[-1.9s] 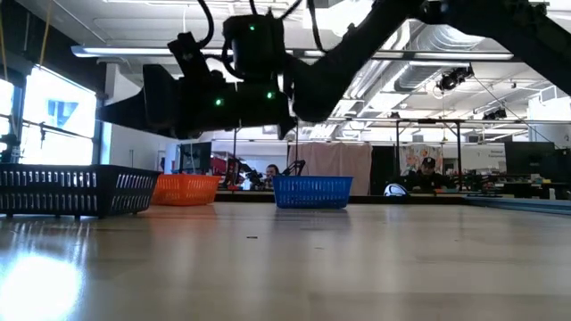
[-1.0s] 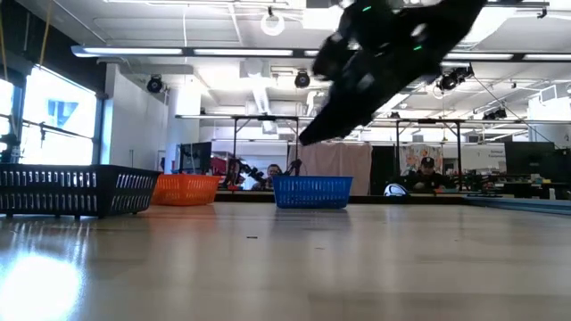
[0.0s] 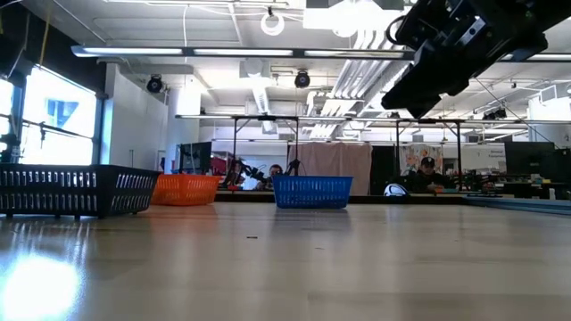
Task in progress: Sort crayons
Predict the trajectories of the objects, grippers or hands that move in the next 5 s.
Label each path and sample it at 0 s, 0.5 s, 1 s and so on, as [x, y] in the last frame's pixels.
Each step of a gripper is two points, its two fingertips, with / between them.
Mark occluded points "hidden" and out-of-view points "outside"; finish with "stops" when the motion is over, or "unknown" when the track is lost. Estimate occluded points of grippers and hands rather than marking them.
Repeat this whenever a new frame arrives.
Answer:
red crayon: hidden hidden hidden hidden hidden [57, 130] [99, 134] hidden hidden hidden hidden
robot's left gripper: outside outside outside outside outside [61, 128]/[62, 128] [105, 134]/[106, 134] [87, 158]/[93, 159] [126, 129]/[135, 128] [188, 44]/[195, 37] [206, 13]/[213, 3]
robot's right gripper: [383, 106]/[382, 108] [385, 107]/[384, 109] [385, 107]/[383, 108] [384, 105]/[383, 107] [386, 108]/[384, 109] [402, 100]/[399, 103] [415, 117]/[413, 118] [417, 125]/[416, 126] [423, 91]/[422, 93] [433, 95]/[432, 97] [434, 94]/[433, 96]

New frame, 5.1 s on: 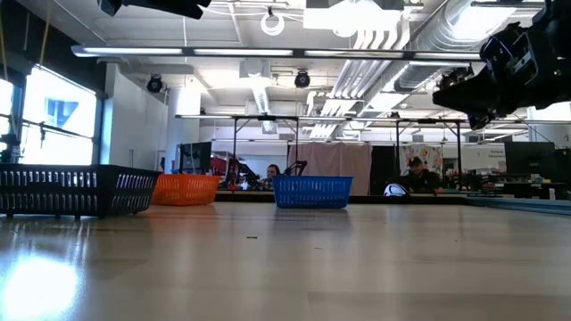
robot's left gripper: [206, 13]/[213, 3] [206, 13]/[213, 3] [209, 54]/[212, 48] [207, 88]/[211, 81] [164, 116]/[165, 110] [162, 111]/[163, 106] [157, 96]/[156, 90] [147, 78]/[143, 63] [158, 94]/[158, 82] stops
robot's right gripper: [433, 99]/[432, 100] [435, 107]/[434, 108] [430, 114]/[430, 116] stops

